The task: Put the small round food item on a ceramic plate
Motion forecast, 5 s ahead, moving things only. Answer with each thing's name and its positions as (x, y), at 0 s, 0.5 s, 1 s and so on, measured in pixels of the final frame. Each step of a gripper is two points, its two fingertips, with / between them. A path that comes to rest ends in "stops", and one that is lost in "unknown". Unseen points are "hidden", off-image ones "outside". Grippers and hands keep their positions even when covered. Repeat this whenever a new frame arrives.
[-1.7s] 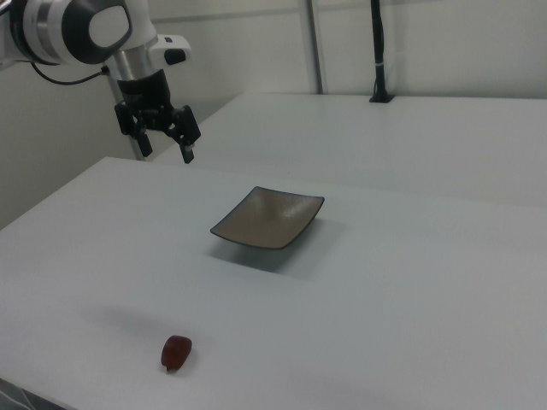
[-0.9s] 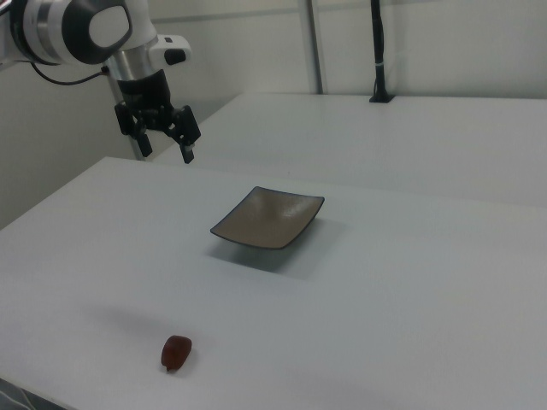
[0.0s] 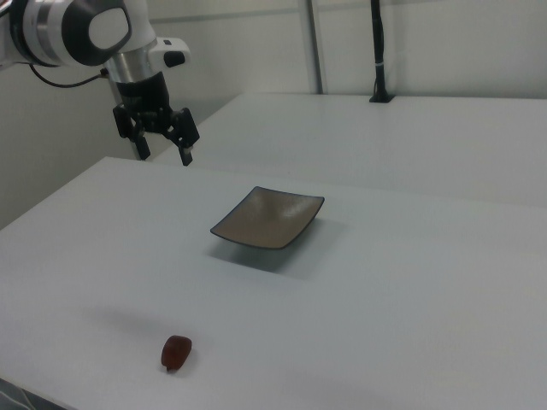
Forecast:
small reddish-brown food item: (176, 353) (176, 353) (176, 353) (176, 353) (176, 353) (176, 353) (176, 353) (176, 353) (176, 352) (178, 341) (180, 329)
gripper: (190, 164)/(151, 158) (182, 185)/(143, 179) (171, 216)/(131, 209) (160, 264)/(120, 257) (152, 308)/(112, 302) (162, 343)/(122, 336) (181, 349)/(142, 343) (194, 347)/(155, 342) (192, 352)/(165, 350) (188, 356)/(171, 354) (185, 353)/(176, 352)

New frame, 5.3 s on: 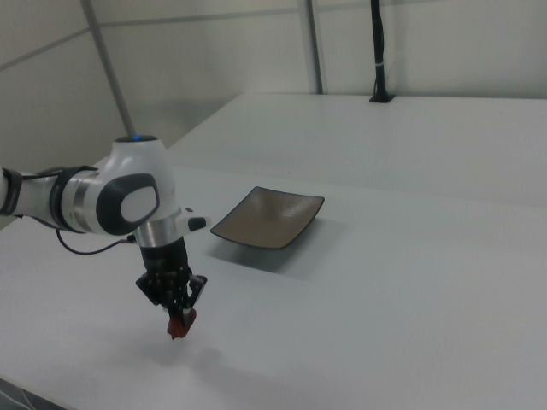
small reddish-brown food item: (181, 322) (185, 250) (206, 222) (232, 209) (259, 196) (270, 206) (273, 218) stops
gripper: (188, 325)/(180, 324) (192, 252)/(184, 252) (197, 197)/(189, 197) (226, 188)/(218, 188) (265, 189)/(258, 189) (281, 210)/(275, 209) (275, 224)/(268, 222) (280, 222)/(268, 220) (287, 223)/(257, 216) (278, 193)/(247, 188) (231, 150)/(197, 145)

